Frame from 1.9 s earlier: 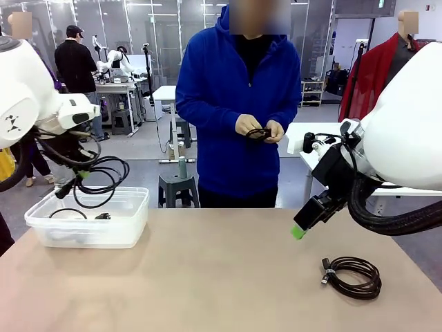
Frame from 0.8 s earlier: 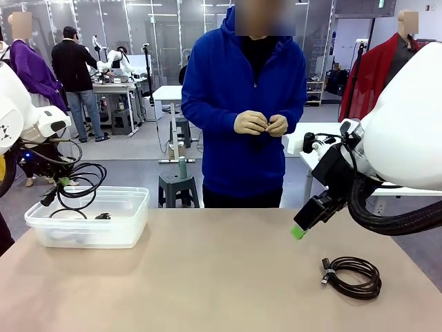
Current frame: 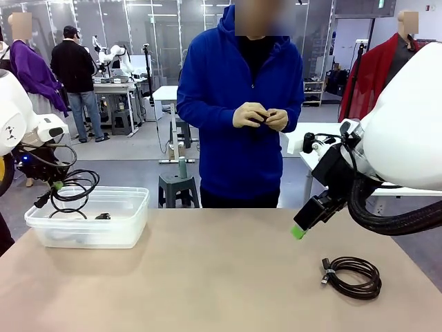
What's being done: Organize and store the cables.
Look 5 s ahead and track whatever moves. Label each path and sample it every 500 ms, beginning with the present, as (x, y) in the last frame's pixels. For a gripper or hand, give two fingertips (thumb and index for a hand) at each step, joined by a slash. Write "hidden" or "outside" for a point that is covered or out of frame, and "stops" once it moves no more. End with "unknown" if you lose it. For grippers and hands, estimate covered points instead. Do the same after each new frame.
black power cable: (69, 192) (74, 199) (79, 206) (83, 210) stops
small coiled black cable: (260, 128) (262, 125) (265, 123) (268, 121) (272, 122) (271, 129) (263, 136) (254, 141) (246, 145) (279, 182) (323, 227)
hand on the left: (264, 113)/(269, 116) (265, 111)/(270, 113) (266, 109)/(270, 110) (269, 107)/(274, 109) (273, 109)/(277, 116) (267, 127)/(268, 138) (250, 145)/(252, 148) (242, 149)/(245, 151) (234, 152)/(239, 154) (238, 170)/(240, 173) (246, 192)/(242, 197)
hand on the right: (268, 112)/(267, 121) (268, 109)/(268, 118) (269, 107)/(269, 115) (273, 106)/(272, 114) (280, 109)/(277, 118) (277, 124)/(274, 132) (260, 132)/(258, 143) (251, 137)/(250, 146) (243, 142)/(241, 150) (278, 173)/(282, 182) (325, 210)/(335, 221)
robot's left gripper: (59, 186)/(54, 186) (62, 196)/(58, 195) (67, 208)/(63, 207) (74, 207)/(60, 205) (78, 200)/(55, 198) (78, 201)/(51, 198) (78, 201)/(51, 198) (78, 201)/(51, 198) (80, 197)/(54, 195) (69, 206)/(44, 199) (67, 206)/(43, 193)

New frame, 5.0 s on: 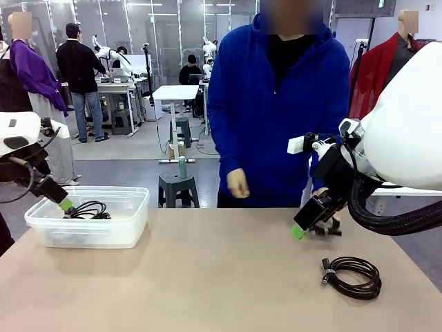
hand on the left: (246, 192)/(242, 197) (208, 192)/(205, 196) (204, 202)/(200, 207) (198, 208)/(194, 213) (190, 196)/(185, 201) (191, 187)/(188, 191) (190, 196)/(187, 200) (161, 198)/(158, 203) (162, 205)/(158, 210) (169, 204)/(165, 210) (176, 204)/(171, 210)
hand on the right: (325, 210)/(335, 221) (331, 216)/(340, 223) (302, 192)/(307, 198) (283, 186)/(286, 192) (282, 197)/(283, 203) (281, 196)/(281, 201) (267, 196)/(268, 201) (234, 196)/(235, 201) (231, 204)/(233, 210) (243, 204)/(246, 210) (250, 205)/(254, 210)
robot's left gripper: (67, 206)/(43, 193) (56, 217)/(41, 196) stops
robot's right gripper: (322, 221)/(296, 235) (322, 221)/(296, 235) (322, 221)/(296, 235) (322, 221)/(296, 235) (322, 221)/(296, 235) (340, 225)/(308, 234) (354, 238)/(318, 241) (350, 248)/(314, 246) (350, 265)/(315, 261) (351, 274)/(318, 269) (349, 275)/(318, 270)

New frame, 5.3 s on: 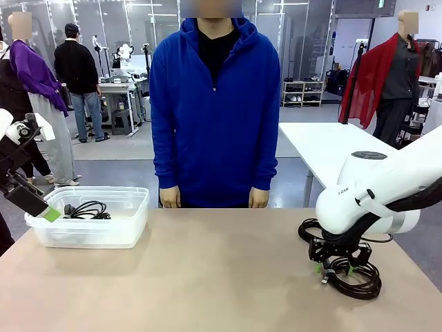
large coiled black USB cable: (352, 278) (350, 273) (351, 263) (351, 245) (350, 233) (349, 234) (326, 231) (266, 237) (227, 254) (216, 267) (216, 271)
robot's right gripper: (344, 277)/(323, 273) (334, 276)/(326, 275) (332, 273)/(326, 272) (333, 242)/(325, 242) (326, 239)/(318, 240) (327, 240)/(319, 240) (307, 239)/(299, 240) (242, 245)/(235, 247) (205, 267)/(198, 269) (196, 275)/(189, 277) (198, 281)/(191, 282)

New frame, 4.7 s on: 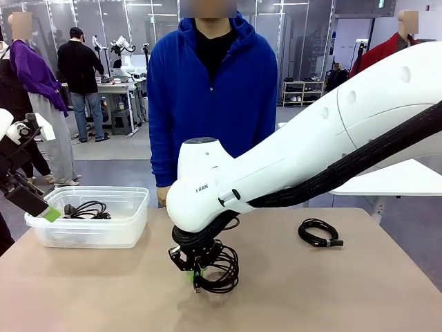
robot's left gripper: (55, 217)/(40, 196) (55, 217)/(40, 196) (55, 217)/(40, 196) (55, 217)/(40, 196) (55, 217)/(40, 196) (55, 217)/(40, 196) (55, 217)/(40, 196) (55, 217)/(40, 196) (55, 217)/(41, 197) (100, 237)/(81, 221) (135, 257)/(116, 238)
robot's right gripper: (198, 278)/(190, 280) (199, 282)/(191, 284) (209, 280)/(180, 285) (207, 261)/(173, 266) (235, 220)/(203, 227) (296, 202)/(271, 211) (347, 207)/(329, 222) (374, 206)/(357, 222) (379, 204)/(364, 219) stops

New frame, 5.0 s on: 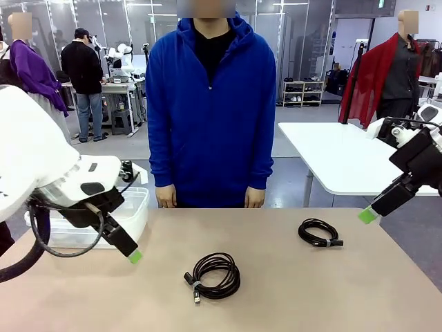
robot's left gripper: (135, 257)/(116, 238) (144, 255)/(125, 235) (153, 250)/(135, 228) (192, 239)/(176, 217) (206, 238)/(191, 216) (207, 238)/(191, 217) (207, 238)/(190, 217) (204, 246)/(183, 227) (208, 249)/(183, 235) (215, 261)/(181, 257) (206, 266)/(169, 269)

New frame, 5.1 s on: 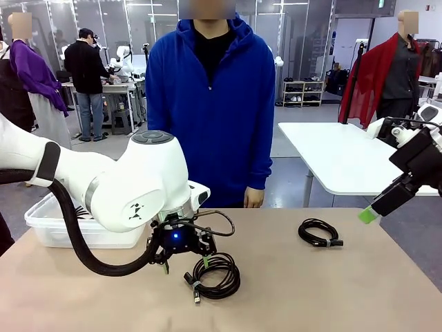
large coiled black USB cable: (215, 276) (215, 276) (215, 276) (215, 276) (215, 276) (215, 276) (216, 276) (218, 271) (213, 256) (207, 244) (204, 241)
robot's left gripper: (206, 264)/(170, 269) (206, 261)/(172, 270) (210, 265)/(177, 273) (213, 276)/(180, 284) (212, 279)/(179, 286) (208, 284)/(185, 290) (201, 285)/(195, 287) (202, 282)/(195, 283) (198, 262)/(190, 263) (188, 241)/(181, 241) (188, 242)/(181, 241)

